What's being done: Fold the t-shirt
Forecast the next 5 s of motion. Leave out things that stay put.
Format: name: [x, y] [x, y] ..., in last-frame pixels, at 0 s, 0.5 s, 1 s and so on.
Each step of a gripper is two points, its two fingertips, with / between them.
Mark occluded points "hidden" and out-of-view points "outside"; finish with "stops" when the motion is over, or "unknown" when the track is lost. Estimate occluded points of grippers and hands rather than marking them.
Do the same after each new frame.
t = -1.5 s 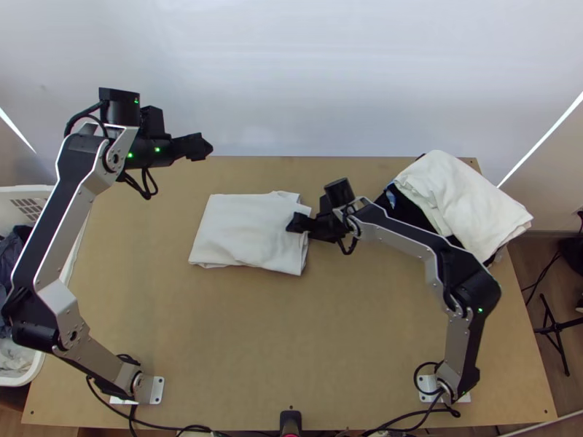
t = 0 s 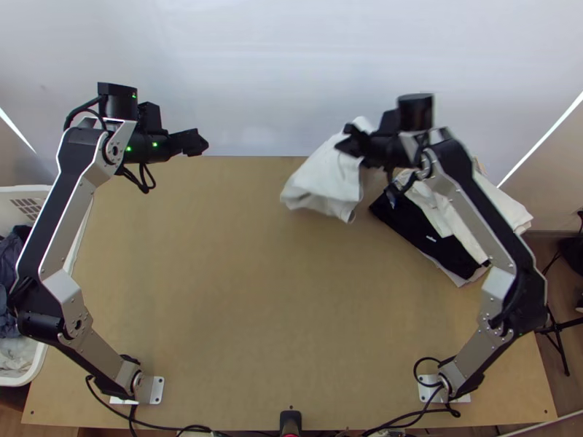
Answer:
folded white t-shirt: [331, 173] [363, 130] [422, 115] [451, 143] [456, 168] [448, 187] [451, 189] stops
robot's left gripper: [184, 152]/[213, 147] [186, 151]/[214, 146] [186, 151]/[215, 146] [187, 149]/[216, 144] [187, 147]/[216, 143] [182, 143]/[210, 137] [175, 138]/[203, 132] [170, 133]/[197, 127] [159, 127]/[185, 120] [145, 117]/[173, 110] [143, 119]/[171, 110]
robot's right gripper: [335, 145]/[337, 147] [375, 101]/[377, 103] [445, 85]/[447, 87] [465, 120]/[467, 121] [479, 150]/[481, 151] [471, 193]/[472, 195] [468, 199]/[481, 214] [509, 186]/[536, 203] [535, 135]/[580, 146] [476, 167]/[514, 175] [477, 190]/[510, 200]

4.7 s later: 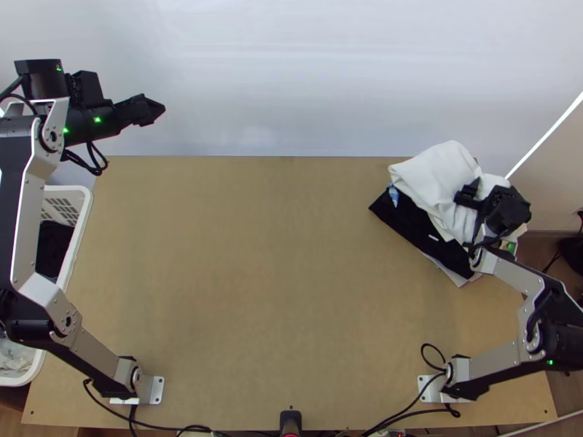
robot's left gripper: [144, 118]/[171, 110] [142, 119]/[170, 109] [137, 118]/[165, 108] [133, 119]/[161, 107] [128, 118]/[157, 106] [35, 93]/[79, 81] outside [17, 234]/[68, 227] [94, 248]/[134, 248] [123, 263]/[156, 262] [125, 264]/[157, 264]
robot's right gripper: [477, 179]/[512, 189] [489, 183]/[524, 194] [484, 131]/[525, 142] [431, 152]/[464, 160] [438, 142]/[473, 151] [546, 74]/outside outside [507, 260]/[577, 249] [422, 258]/[465, 246] [412, 266]/[450, 258] [413, 267]/[451, 260]

